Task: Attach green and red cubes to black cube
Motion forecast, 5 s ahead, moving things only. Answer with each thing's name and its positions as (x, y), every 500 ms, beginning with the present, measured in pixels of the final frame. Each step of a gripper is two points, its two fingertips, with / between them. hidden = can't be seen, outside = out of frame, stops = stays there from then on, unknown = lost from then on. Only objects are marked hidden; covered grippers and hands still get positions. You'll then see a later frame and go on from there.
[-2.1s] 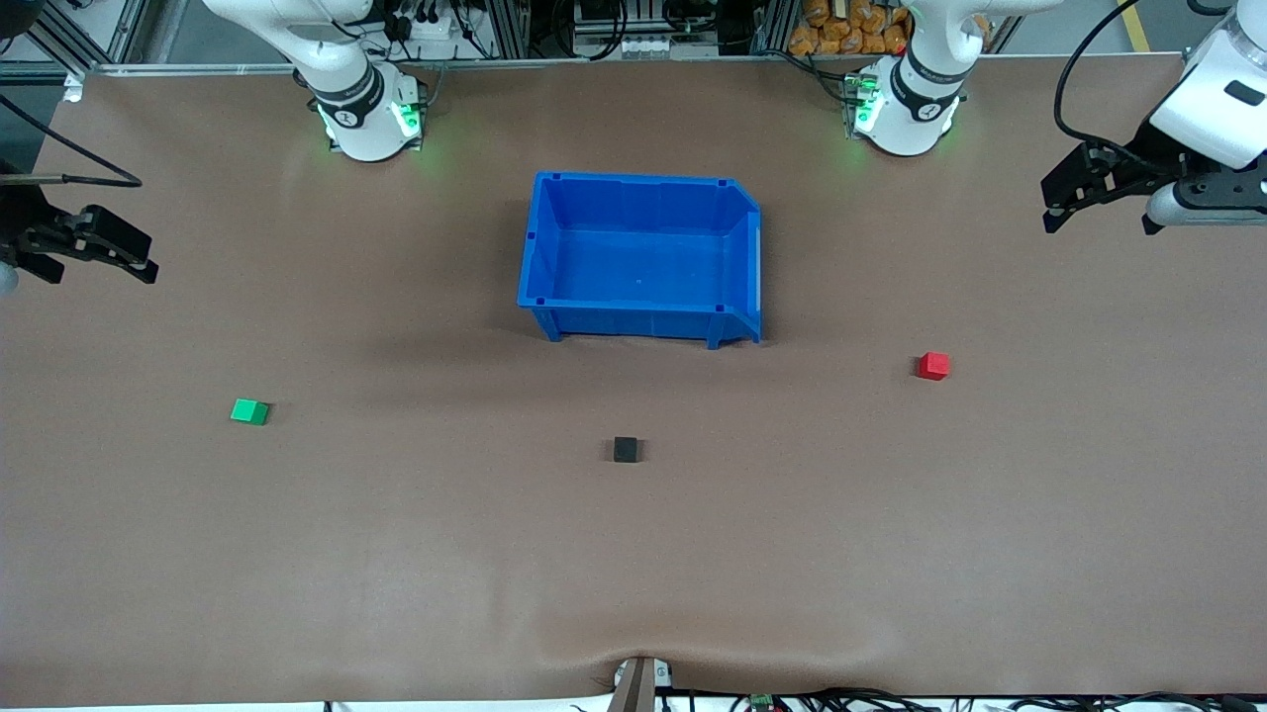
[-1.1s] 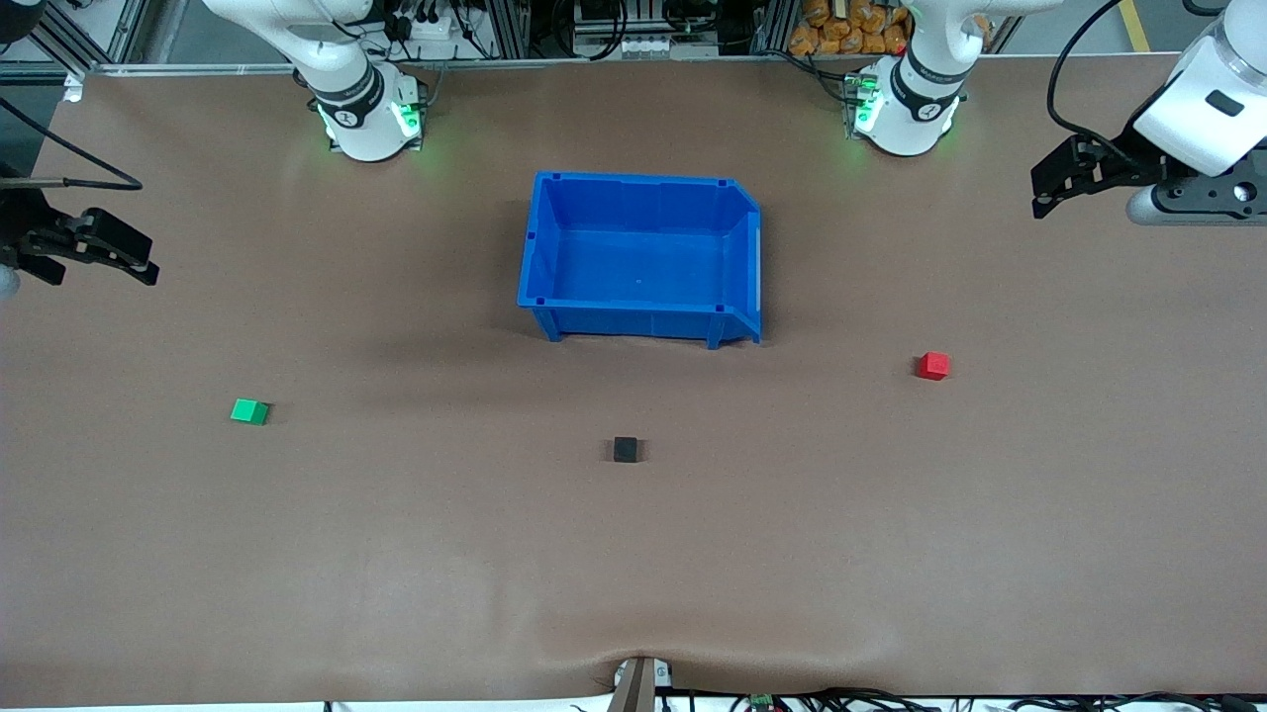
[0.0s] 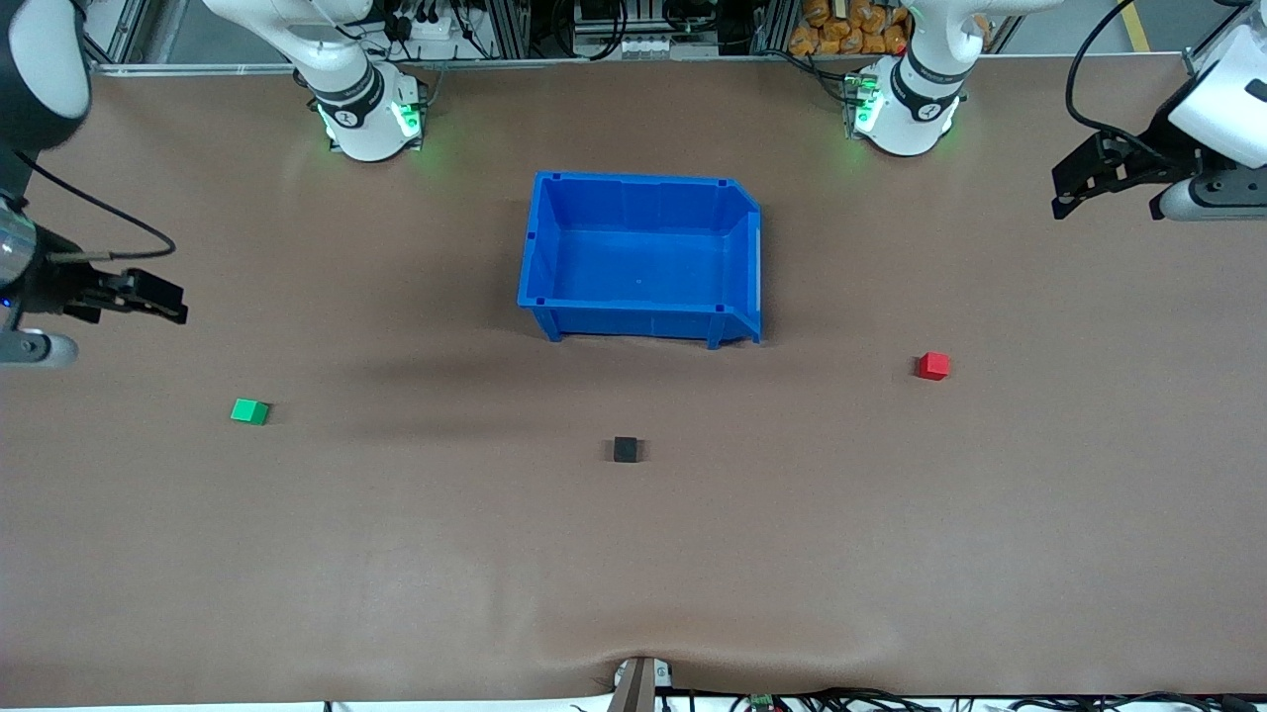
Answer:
green cube: (249, 411) (249, 411) (249, 411) (249, 411) (249, 411) (249, 411) (249, 411) (249, 411) (257, 405) (321, 401) (414, 413)
robot's left gripper: (1062, 216)/(1153, 214) (1070, 232)/(1159, 228) (1041, 297)/(1121, 292) (992, 352)/(1059, 349) (962, 358)/(1022, 357) (928, 370)/(982, 374) (927, 369)/(980, 374) (920, 369)/(970, 374) (919, 374)/(959, 379) (927, 378)/(948, 380) (916, 409)/(937, 406)
robot's right gripper: (99, 312)/(180, 313) (115, 366)/(196, 364) (148, 406)/(220, 405) (190, 440)/(250, 442) (192, 432)/(250, 439) (192, 415)/(244, 426) (214, 405)/(262, 415) (236, 404)/(263, 409) (246, 403)/(266, 408) (317, 389)/(333, 403) (410, 389)/(422, 409)

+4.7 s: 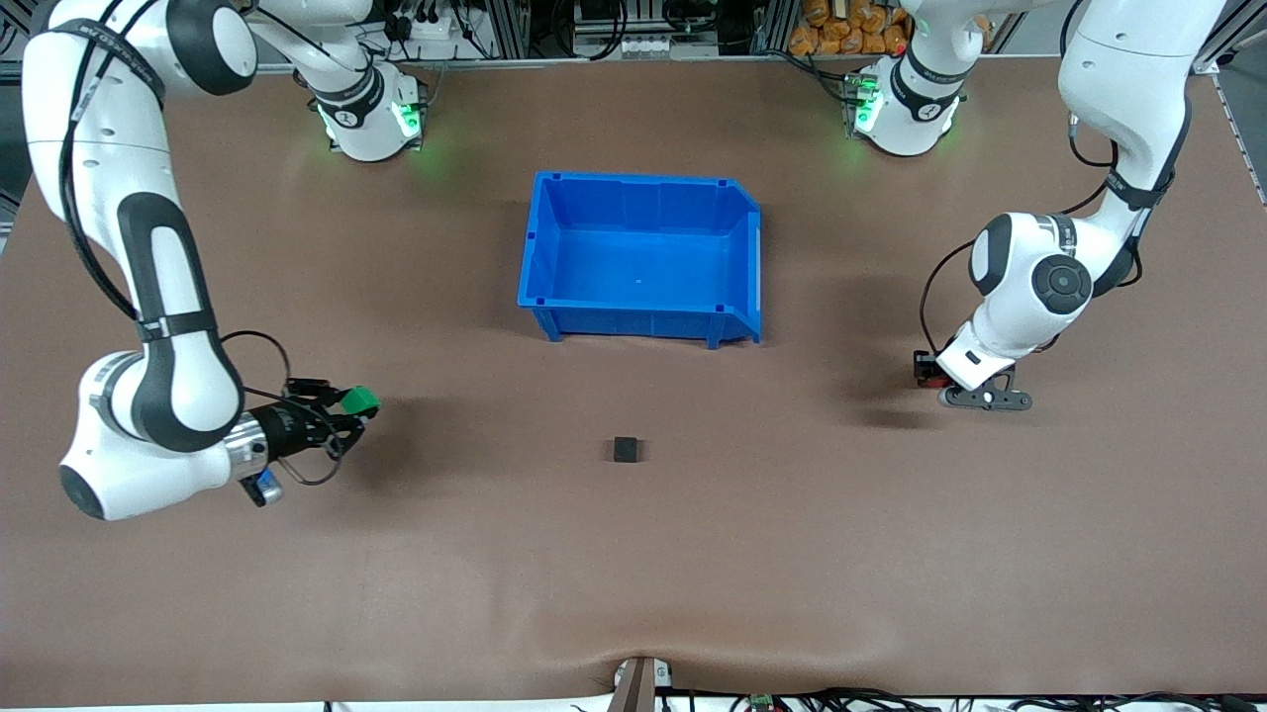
green cube: (358, 401) (455, 421) (539, 433) (572, 442) (594, 449) stops
red cube: (932, 374) hidden (788, 445) (750, 454) (707, 461) (670, 449) (660, 448) (650, 447) stops
robot's left gripper: (924, 384)/(946, 386) (885, 422)/(905, 415) (805, 453)/(817, 435) (754, 475)/(758, 454) (716, 473)/(717, 451) (677, 458)/(677, 437) (665, 457)/(665, 436) (658, 457)/(658, 437) (652, 459)/(652, 438) (647, 461)/(648, 425) (654, 454)/(656, 399)
robot's right gripper: (361, 387)/(375, 405) (460, 406)/(469, 428) (547, 421)/(550, 445) (588, 433)/(588, 456) (598, 437)/(597, 459) (599, 431)/(598, 457) (602, 424)/(600, 459) (583, 419)/(579, 472) (522, 417)/(528, 474) (400, 426)/(431, 473) (284, 458)/(334, 482)

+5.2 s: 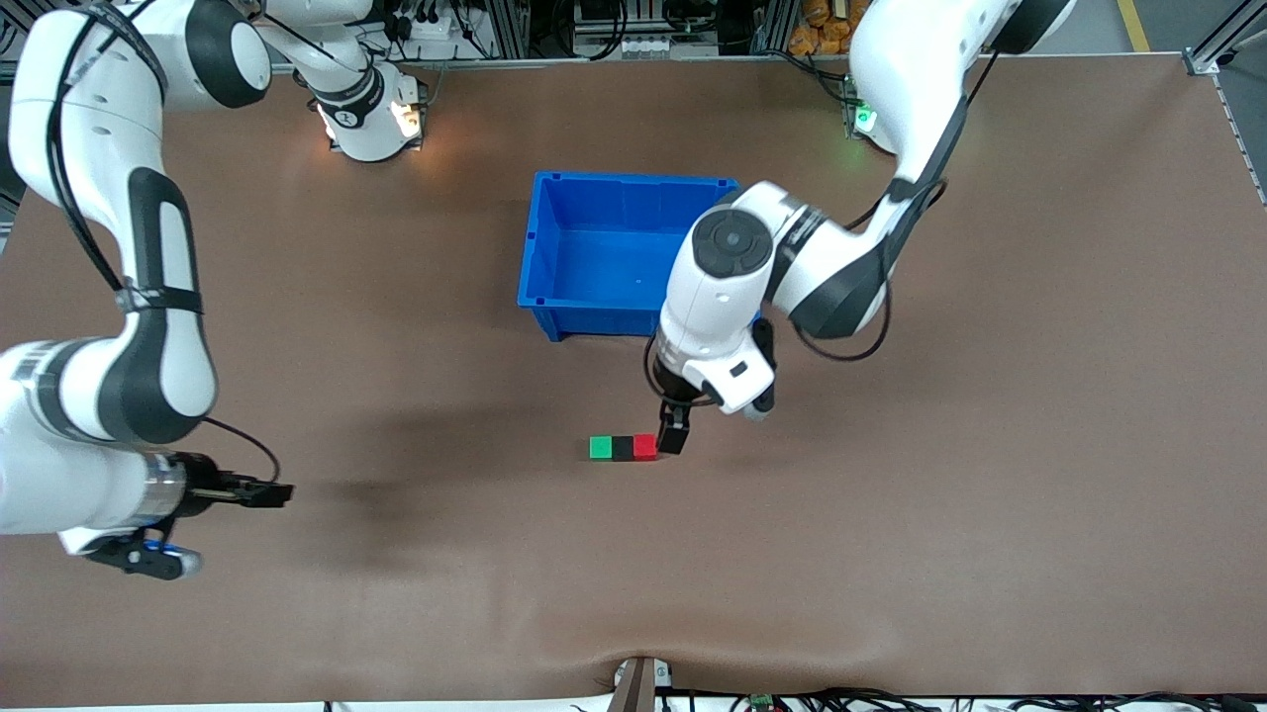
robot's left gripper: (666, 441)/(671, 383) (720, 397)/(736, 335) (803, 324)/(839, 265) (926, 291)/(984, 240) (1027, 262)/(1114, 241) (1124, 219)/(1223, 210) (1107, 222)/(1202, 215) (1103, 238)/(1196, 230) (1104, 223)/(1197, 215) stops
robot's right gripper: (232, 475)/(288, 489) (120, 444)/(188, 456) (68, 301)/(146, 309) (95, 272)/(170, 280) (78, 261)/(154, 270) (47, 255)/(131, 263) (52, 260)/(137, 268) (57, 265)/(141, 272) stops

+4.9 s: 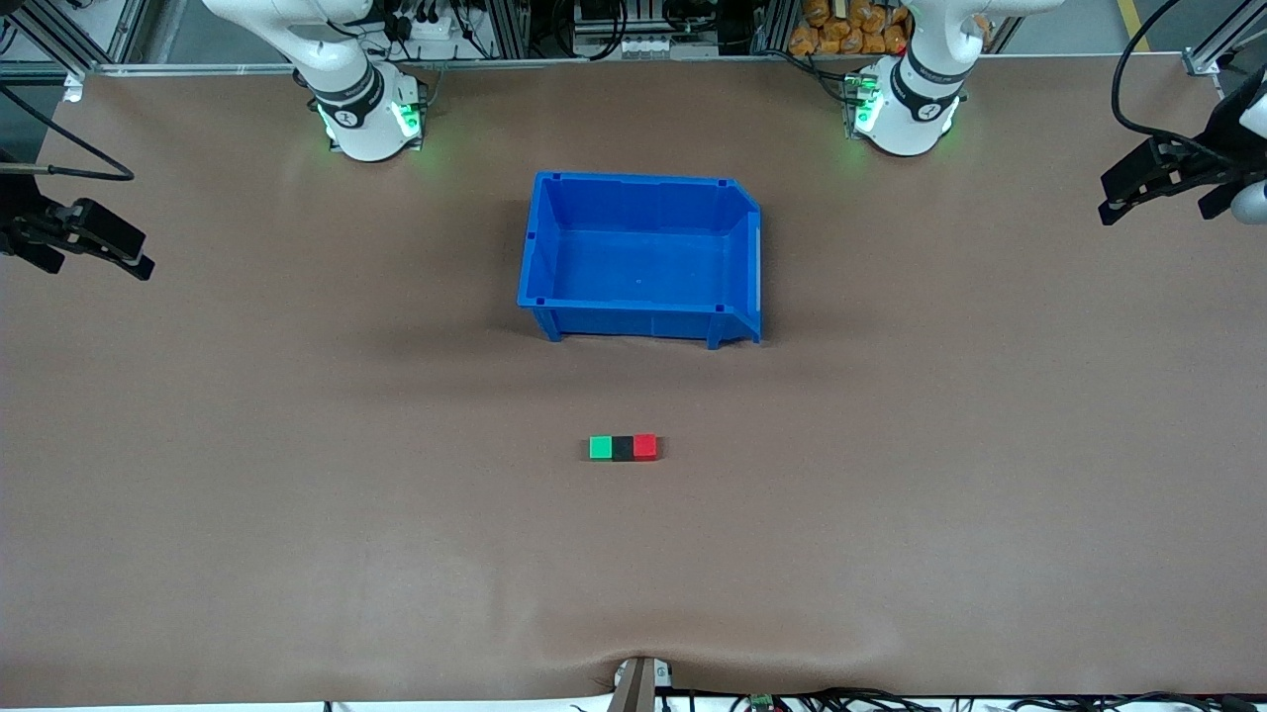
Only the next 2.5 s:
robot's left gripper: (1110, 221)/(1204, 213) (1121, 218)/(1215, 209) (1091, 209)/(1185, 202) (1090, 199)/(1185, 192) stops

